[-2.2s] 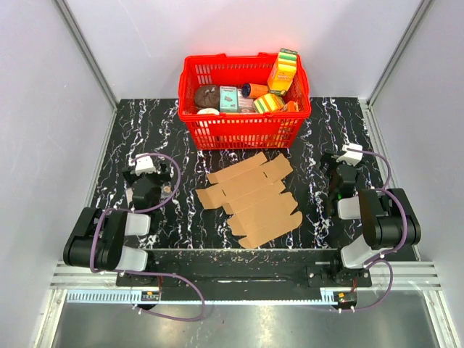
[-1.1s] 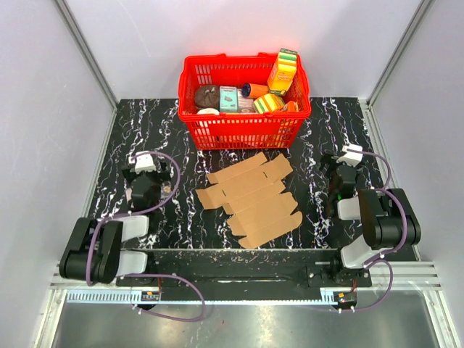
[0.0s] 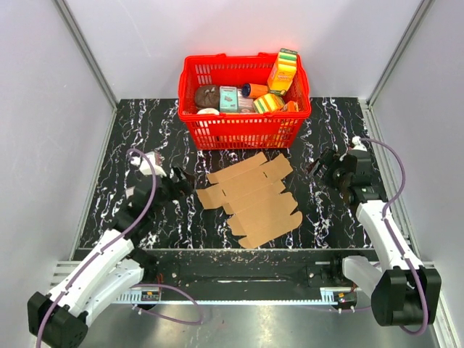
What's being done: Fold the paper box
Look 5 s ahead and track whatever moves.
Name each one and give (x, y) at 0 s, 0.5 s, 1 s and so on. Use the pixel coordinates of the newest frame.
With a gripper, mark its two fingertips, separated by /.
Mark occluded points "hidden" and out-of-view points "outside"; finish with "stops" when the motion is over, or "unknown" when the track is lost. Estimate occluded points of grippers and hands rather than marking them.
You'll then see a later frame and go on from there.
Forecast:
brown cardboard box blank: (253, 199) (253, 199) (253, 199) (253, 198) (255, 193) (261, 190) (266, 192) (262, 193) (253, 192) stops
robot's left gripper: (172, 183)/(193, 177) (194, 203)/(214, 199) (197, 205)/(217, 201) (197, 206)/(217, 202) (197, 207)/(217, 203) (193, 208)/(213, 204) (193, 210)/(214, 205) stops
robot's right gripper: (308, 168)/(325, 178) (296, 193)/(309, 201) (291, 197)/(299, 203) (286, 201)/(291, 204) (287, 202)/(287, 202) (289, 206)/(289, 206) (292, 213)/(292, 213) (283, 213)/(283, 213) (268, 216)/(268, 216) (253, 223)/(265, 230) (285, 192)/(307, 202)

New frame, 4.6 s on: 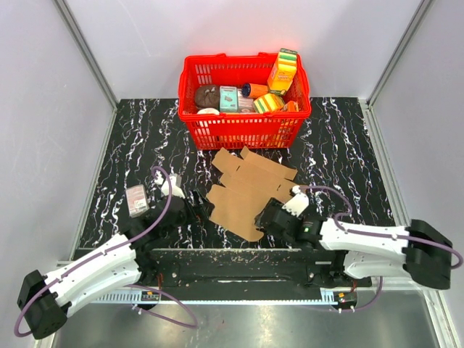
brown cardboard box blank: (252, 193) (252, 193) (252, 193) (252, 193) (252, 193) (251, 197) (251, 207) (251, 218) (251, 222) stops
robot's left gripper: (192, 210)/(212, 205) (191, 211)/(212, 207) (191, 210)/(211, 206) (192, 209)/(213, 206) (192, 208)/(213, 205) (193, 207)/(214, 205) (192, 208)/(213, 206) (192, 208)/(213, 206) (197, 203)/(218, 204) (198, 172)/(216, 174) (221, 174)/(232, 179)
robot's right gripper: (257, 218)/(273, 226) (293, 180)/(316, 190) (302, 169)/(320, 177) (294, 172)/(305, 179) (291, 169)/(299, 175) (287, 167)/(291, 171) (290, 173)/(290, 173) (291, 182)/(291, 182) (289, 189)/(289, 189) (288, 186)/(288, 186) (285, 186)/(285, 186)

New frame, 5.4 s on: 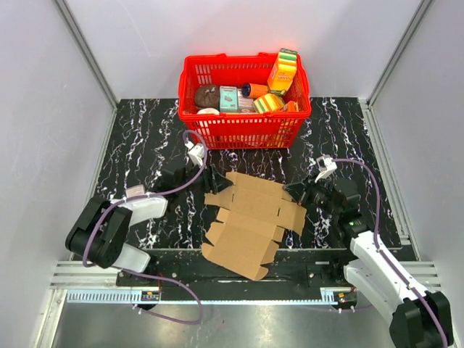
brown cardboard box blank: (250, 223) (249, 224) (249, 226) (248, 226) (248, 229) (246, 231) (245, 233) (246, 233) (244, 230) (239, 225) (239, 222)
robot's left gripper: (223, 179)/(232, 182) (229, 175)/(233, 176) (231, 174)/(233, 175) (233, 175)/(233, 175) (236, 180)/(236, 180) (225, 182)/(225, 182) (228, 185)/(228, 185) (230, 184)/(230, 184) (230, 183)/(230, 183) (226, 175)/(235, 189) (232, 176)/(238, 183)
robot's right gripper: (284, 187)/(284, 187) (283, 188)/(283, 188) (282, 188)/(282, 188) (281, 189)/(281, 189) (280, 185)/(287, 183) (271, 178)/(279, 173) (258, 196)/(265, 189) (255, 199)/(260, 193) (257, 197)/(257, 197) stops

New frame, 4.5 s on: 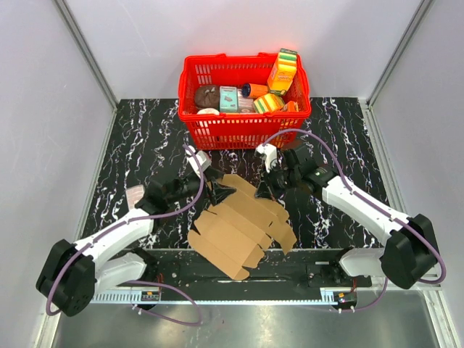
brown cardboard box blank: (239, 225) (239, 222) (239, 220) (240, 219) (246, 221) (250, 222) stops
robot's left gripper: (226, 174)/(236, 188) (233, 176)/(238, 183) (235, 180)/(240, 186) (237, 182)/(242, 189) (215, 179)/(224, 185) (215, 198)/(215, 198) (223, 193)/(223, 193) (232, 198)/(232, 198) (238, 205)/(238, 205) (239, 206)/(239, 206) (212, 173)/(223, 177)
robot's right gripper: (256, 196)/(256, 196) (256, 194)/(256, 194) (257, 192)/(257, 192) (257, 193)/(257, 193) (268, 197)/(268, 197) (271, 197)/(271, 197) (270, 197)/(270, 197) (269, 196)/(269, 196) (269, 197)/(269, 197) (269, 197)/(269, 197) (274, 195)/(274, 195)

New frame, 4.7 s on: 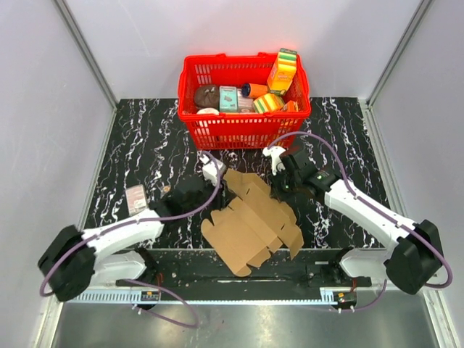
brown cardboard box blank: (251, 222) (255, 225) (259, 228) (260, 229) (260, 228) (260, 228) (261, 228) (265, 226) (267, 220) stops
robot's left gripper: (231, 191)/(236, 194) (197, 169)/(210, 172) (192, 172)/(208, 174) (213, 181)/(223, 187) (221, 194)/(227, 200) (227, 197)/(231, 203) (229, 200)/(233, 205) (232, 195)/(236, 200) (235, 192)/(239, 198) (237, 188)/(240, 194) (234, 186)/(243, 200)
robot's right gripper: (272, 196)/(272, 196) (274, 192)/(274, 192) (271, 201)/(271, 201) (271, 200)/(271, 200) (271, 198)/(271, 198) (269, 197)/(269, 197) (272, 196)/(272, 196) (274, 191)/(274, 191) (273, 184)/(273, 184) stops

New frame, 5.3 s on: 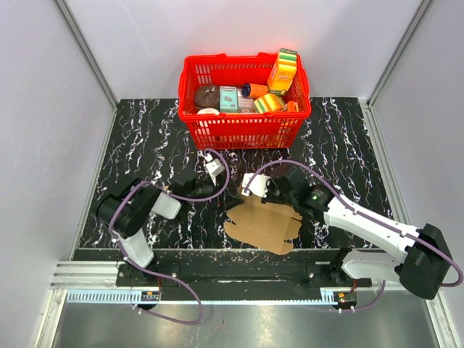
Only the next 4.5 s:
brown cardboard box blank: (266, 218) (265, 222) (265, 224) (266, 225) stops
robot's left gripper: (236, 186)/(244, 200) (237, 186)/(245, 200) (238, 189)/(245, 204) (241, 190)/(248, 205) (242, 191)/(250, 206) (239, 195)/(249, 210) (236, 199)/(248, 213) (233, 197)/(246, 211) (232, 207)/(243, 223) (220, 202)/(235, 215)
robot's right gripper: (271, 187)/(271, 187) (273, 191)/(273, 191) (277, 191)/(277, 191) (277, 192)/(277, 192) (273, 194)/(273, 194) (271, 197)/(271, 197) (269, 199)/(269, 199) stops

